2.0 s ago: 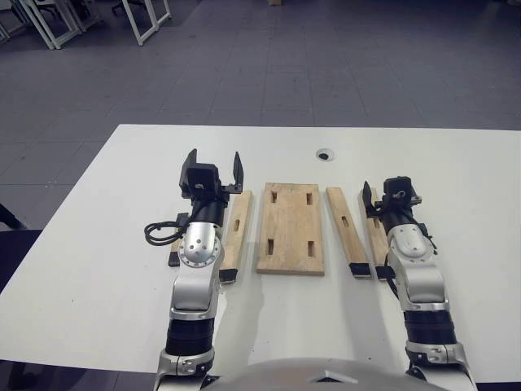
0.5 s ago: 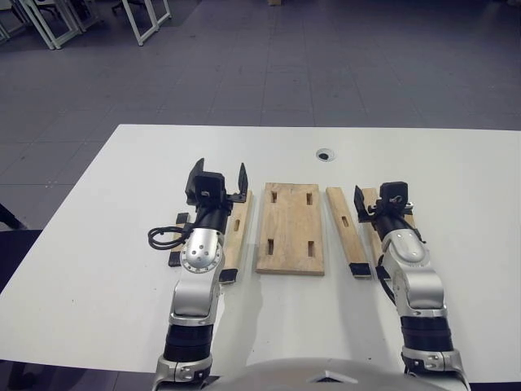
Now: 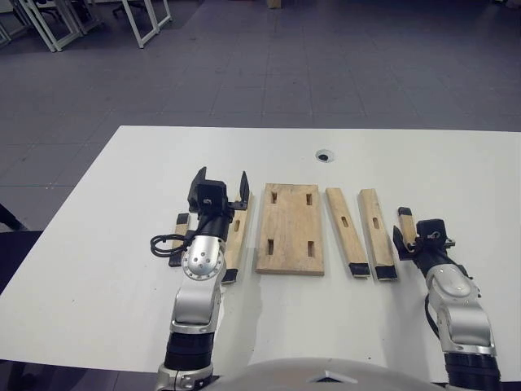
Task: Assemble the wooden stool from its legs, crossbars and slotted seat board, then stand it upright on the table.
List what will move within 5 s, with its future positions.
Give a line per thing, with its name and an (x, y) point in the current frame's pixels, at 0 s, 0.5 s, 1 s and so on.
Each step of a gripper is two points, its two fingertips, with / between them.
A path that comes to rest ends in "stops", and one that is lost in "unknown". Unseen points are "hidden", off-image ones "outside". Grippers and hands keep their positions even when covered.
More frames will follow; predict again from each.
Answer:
short wooden crossbar with black ends: (409, 233) (407, 233) (370, 216) (310, 187) (287, 178) (287, 178) (275, 178) (220, 188) (186, 202) (197, 203) (199, 203)
left gripper: (205, 167)/(244, 170) (206, 167)/(245, 171) (227, 164)/(257, 165) (263, 159)/(278, 154) (282, 154)/(293, 147) (284, 158)/(292, 154) (271, 164)/(277, 162) (214, 176)/(222, 175) (178, 188)/(186, 187) (191, 189)/(199, 188) (194, 190)/(202, 189)
right gripper: (394, 226)/(428, 226) (398, 233)/(418, 234) (366, 222)/(380, 218) (311, 198)/(322, 188) (287, 191)/(297, 178) (287, 192)/(298, 179) (292, 195)/(304, 180) (312, 202)/(328, 186) (323, 196)/(342, 184) (321, 197)/(339, 185) (319, 196)/(338, 184)

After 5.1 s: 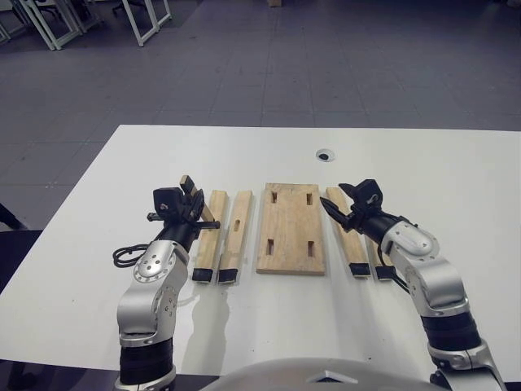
short wooden crossbar with black ends: (199, 204) (199, 207) (203, 201) (192, 217) (192, 197) (197, 166) (201, 135) (194, 197) (190, 204) stops
slotted wooden stool leg: (211, 235) (210, 235) (212, 235) (204, 250) (203, 235) (205, 211) (207, 187) (199, 234) (196, 239) stops
left gripper: (195, 190)/(202, 189) (195, 193)/(201, 192) (199, 186)/(206, 185) (187, 202)/(194, 201) (187, 182)/(196, 181) (192, 153)/(203, 151) (197, 123)/(209, 121) (190, 182)/(199, 181) (184, 193)/(197, 191) (164, 213)/(186, 213) (169, 237)/(197, 237)
right gripper: (319, 196)/(338, 184) (319, 198)/(338, 185) (320, 199)/(339, 186) (320, 200)/(339, 187) (321, 193)/(340, 181) (322, 183)/(342, 174) (323, 173)/(343, 166) (313, 184)/(331, 177) (317, 189)/(335, 181) (317, 179)/(335, 172) (314, 175)/(331, 167)

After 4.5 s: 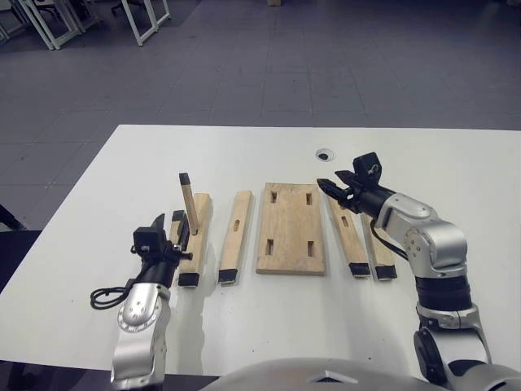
short wooden crossbar with black ends: (190, 204) (190, 204) (190, 204) (214, 164) (238, 124) (295, 120) (310, 124) (309, 125) (306, 125) (306, 126) (308, 130)
slotted wooden stool leg: (195, 239) (195, 239) (195, 239) (214, 204) (233, 168) (280, 162) (292, 164) stops
left gripper: (164, 213)/(186, 213) (169, 237)/(197, 237) (175, 261)/(208, 261) (196, 226)/(221, 227) (218, 190)/(235, 194) (261, 182)/(273, 188) (271, 184)/(282, 192) stops
right gripper: (317, 179)/(335, 172) (314, 175)/(331, 167) (311, 170)/(328, 163) (307, 156)/(329, 148) (304, 141)/(330, 133) (297, 117)/(327, 112) (295, 106)/(324, 102) (290, 107)/(319, 101) (282, 114)/(313, 106) (280, 121)/(311, 112) (281, 128)/(311, 120)

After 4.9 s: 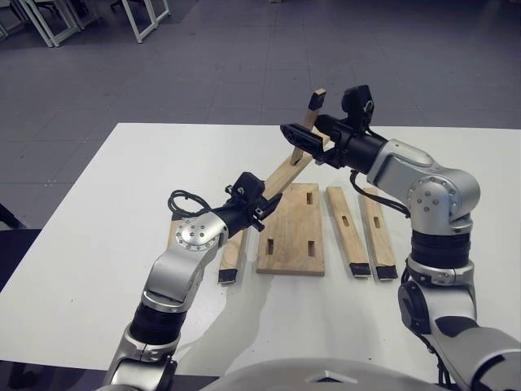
short wooden crossbar with black ends: (308, 127) (307, 143) (306, 159) (313, 145) (303, 166) (295, 183) (298, 188) (300, 193) stops
slotted wooden stool leg: (293, 165) (291, 170) (290, 175) (287, 203) (288, 209) (288, 214) stops
left gripper: (271, 185)/(282, 193) (272, 185)/(283, 193) (273, 184)/(284, 192) (269, 212)/(279, 221) (270, 219)/(279, 228) (270, 226)/(279, 235) stops
right gripper: (280, 125)/(311, 117) (286, 138)/(309, 130) (292, 150)/(308, 143) (303, 134)/(316, 127) (293, 155)/(305, 148) (286, 173)/(297, 167) (289, 181)/(300, 174) (291, 188)/(302, 180) (290, 189)/(302, 180) (288, 187)/(301, 178) (272, 133)/(300, 114)

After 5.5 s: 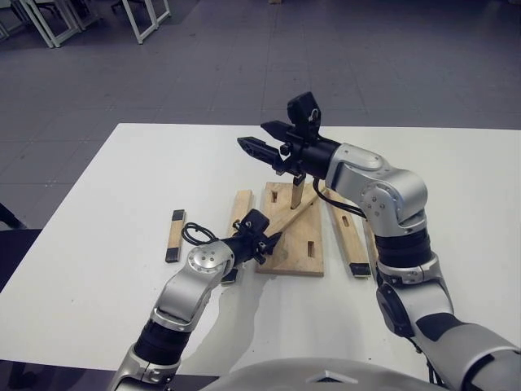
short wooden crossbar with black ends: (299, 191) (300, 191) (304, 188) (304, 187) (304, 187) (304, 187) (283, 144) (256, 43) (291, 46) (299, 53) (304, 58)
slotted wooden stool leg: (291, 212) (291, 212) (291, 214) (291, 213) (291, 213) (292, 213) (278, 181) (294, 94) (330, 95) (336, 103) (344, 108)
left gripper: (273, 223)/(282, 232) (274, 224)/(283, 233) (274, 226)/(283, 235) (274, 225)/(283, 234) (274, 226)/(283, 234) (274, 225)/(284, 234) (262, 197)/(274, 203) (265, 136)/(274, 134) (285, 144)/(296, 143) (293, 150)/(304, 150) (296, 157)/(306, 157)
right gripper: (237, 139)/(260, 125) (221, 32)/(253, 20) (260, 134)/(280, 126) (251, 120)/(273, 113) (247, 80)/(269, 74) (250, 116)/(266, 113) (334, 0)/(344, 0) (315, 120)/(318, 138) (322, 116)/(305, 140) (316, 99)/(301, 120) (317, 103)/(307, 114)

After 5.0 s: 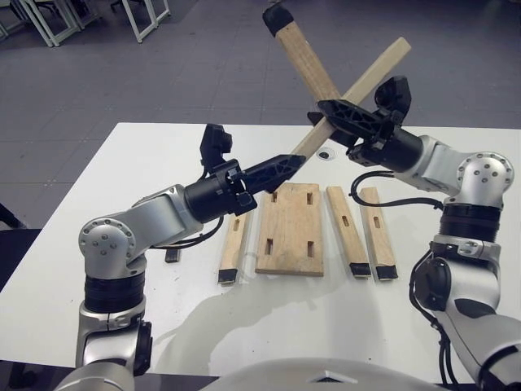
short wooden crossbar with black ends: (304, 58) (309, 58) (307, 65) (308, 88) (308, 114) (307, 141) (302, 148) (300, 162) (302, 157) (306, 155) (305, 153)
slotted wooden stool leg: (344, 108) (346, 111) (341, 121) (340, 131) (341, 141) (339, 158) (333, 163) (333, 176) (334, 171) stops
slotted wooden stool leg: (235, 236) (235, 236) (235, 236) (234, 236) (233, 236) (223, 234) stops
slotted wooden seat board: (291, 228) (291, 228) (291, 228) (288, 229) (284, 229) (277, 232) (276, 231) (277, 236) (280, 230) stops
left gripper: (296, 157)/(306, 157) (296, 159)/(307, 160) (258, 135)/(270, 133) (248, 160)/(262, 166) (245, 196)/(260, 216) (233, 207)/(251, 232) (234, 206)/(250, 232) (238, 210)/(253, 237) (237, 208)/(254, 231) stops
right gripper: (317, 103)/(307, 114) (319, 108)/(309, 116) (318, 114)/(309, 123) (316, 130)/(313, 135) (313, 149)/(317, 149) (313, 169)/(321, 165) (309, 174)/(318, 169) (309, 189)/(323, 179) (310, 184)/(323, 175) (314, 182)/(325, 175) (314, 180)/(325, 173)

